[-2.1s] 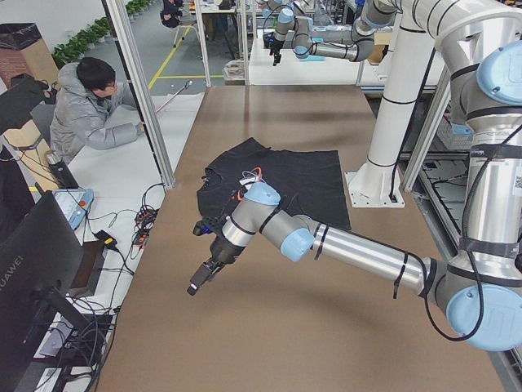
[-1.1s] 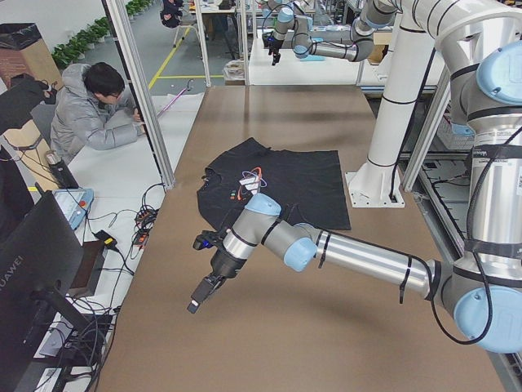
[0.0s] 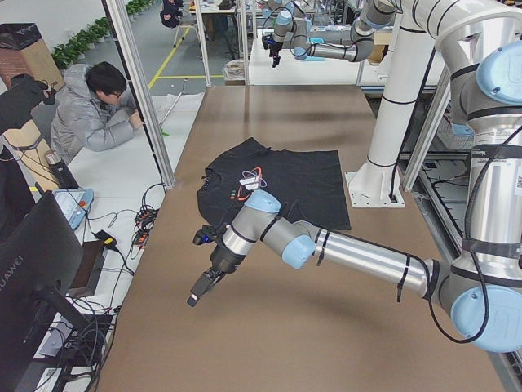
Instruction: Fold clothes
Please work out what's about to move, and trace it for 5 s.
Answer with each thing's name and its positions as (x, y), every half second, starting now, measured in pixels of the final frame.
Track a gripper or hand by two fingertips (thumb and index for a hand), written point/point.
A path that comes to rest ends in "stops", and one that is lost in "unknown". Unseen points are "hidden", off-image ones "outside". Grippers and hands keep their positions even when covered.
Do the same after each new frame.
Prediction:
left gripper: (190, 305)/(193, 302) (192, 289)/(194, 286) (197, 271)/(200, 268) (205, 251)/(208, 247) (213, 231)/(216, 227) (215, 228)/(217, 224) stops
right gripper: (272, 68)/(275, 67) (266, 70)/(269, 69) (260, 79)/(262, 79) (254, 95)/(256, 94) (247, 111)/(250, 110) (246, 126)/(249, 125) (248, 135)/(250, 133) (249, 138)/(251, 136) stops

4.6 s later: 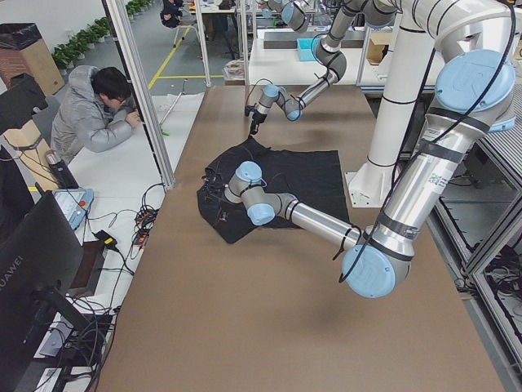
left gripper: (214, 226)/(216, 222) (213, 227)/(216, 223) (213, 229)/(215, 224) (213, 231)/(215, 227) (212, 232)/(215, 228) (211, 231)/(213, 227) (210, 231)/(213, 227) (210, 230)/(213, 226) (216, 229)/(218, 224) (224, 227)/(226, 223) (228, 232)/(230, 228)
right gripper: (250, 137)/(250, 136) (245, 138)/(246, 137) (243, 141)/(244, 140) (246, 150)/(247, 149) (245, 156)/(246, 155) (239, 157)/(240, 156) (235, 158)/(236, 157) (234, 159)/(236, 157) (236, 157)/(238, 155) (240, 154)/(241, 151) (240, 154)/(241, 151)

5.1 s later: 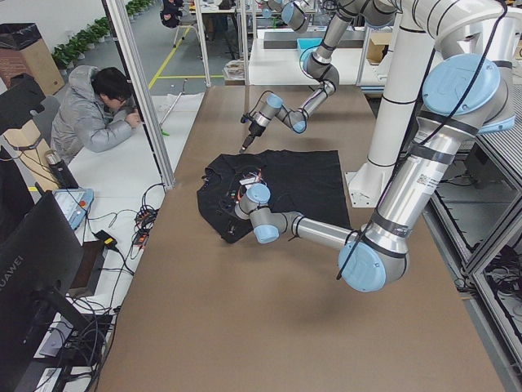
left gripper: (228, 234)/(231, 229) (229, 236)/(231, 232) (229, 238)/(232, 234) (230, 241)/(232, 237) (229, 244)/(231, 240) (227, 248)/(230, 243) (227, 249)/(229, 245) (229, 247)/(230, 245) (230, 244)/(231, 242) (231, 239)/(232, 237) (233, 224)/(234, 222)

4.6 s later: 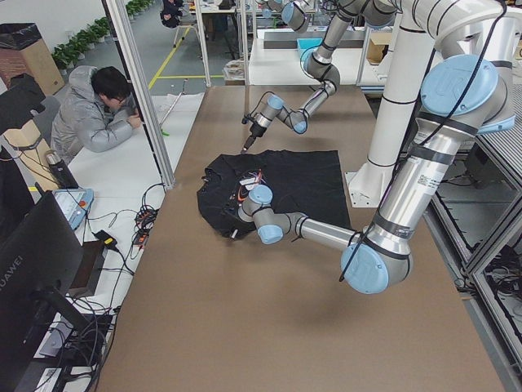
left gripper: (232, 238)/(232, 236) (234, 219)/(235, 217) (236, 201)/(237, 199) (235, 193)/(236, 191) (234, 186)/(235, 183) (232, 178)/(234, 175) (239, 180)/(241, 176) (246, 181)/(248, 178) (264, 191)/(265, 187) (283, 202)/(284, 198) (289, 206)/(290, 202)
right gripper: (241, 154)/(243, 151) (241, 154)/(243, 151) (241, 154)/(243, 151) (242, 154)/(243, 151) (242, 154)/(244, 151) (242, 154)/(244, 151) (253, 147)/(255, 145) (264, 141)/(266, 139) (282, 141)/(283, 139) (300, 142)/(301, 139) (312, 144)/(313, 142)
human hand: (138, 116)/(143, 119) (138, 116)/(143, 119) (138, 116)/(143, 119) (138, 116)/(143, 120) (138, 117)/(143, 120) (138, 117)/(143, 120) (138, 116)/(143, 120) (138, 116)/(143, 119) (137, 115)/(141, 116) (135, 113)/(139, 111) (134, 112)/(138, 109)

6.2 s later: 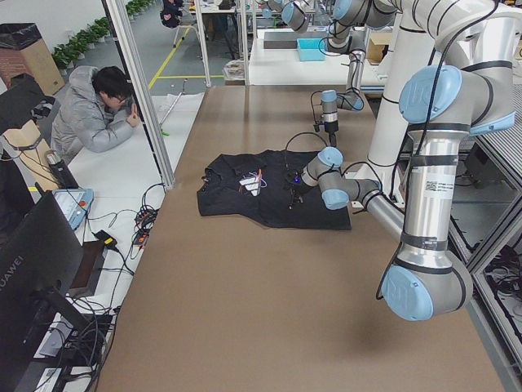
left gripper: (290, 209)/(291, 205) (293, 208)/(294, 204) (296, 208)/(296, 204) (300, 209)/(301, 204) (319, 216)/(320, 212) (338, 224)/(338, 219) (341, 227)/(342, 222) (345, 230)/(345, 225) (347, 232)/(347, 228) (347, 231)/(347, 229) (345, 226)/(345, 224)
right gripper: (334, 152)/(334, 149) (334, 150)/(334, 148) (333, 148)/(333, 147) (331, 146)/(332, 145) (328, 145)/(329, 144) stops

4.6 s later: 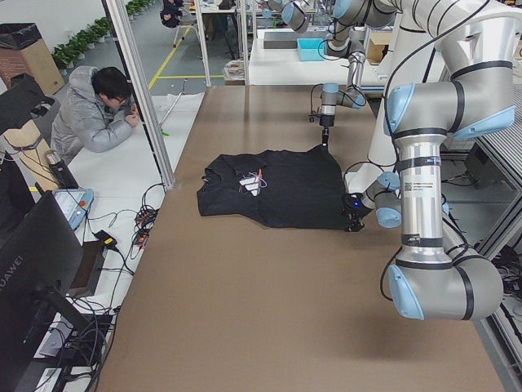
black printed T-shirt: (275, 188) (275, 187) (276, 184) (278, 181) (279, 178) (283, 180) (287, 183) (283, 185) (278, 185) (275, 184) (271, 183)
left gripper: (347, 230)/(347, 229) (345, 224)/(345, 222) (342, 209)/(342, 208) (340, 192)/(340, 191) (338, 175)/(338, 174) (336, 171)/(336, 170) (335, 172)/(335, 171) (325, 171)/(325, 170) (309, 175)/(309, 173) (290, 182)/(291, 180) (272, 189)/(273, 187)
right gripper: (325, 145)/(325, 145) (325, 145)/(325, 145) (329, 140)/(329, 139) (334, 133)/(334, 132) (339, 126)/(340, 125) (338, 125)/(339, 124) (335, 126)/(336, 125) (320, 122)/(321, 122) (305, 122)/(306, 121) (291, 124)/(292, 123) (277, 126)/(278, 125)

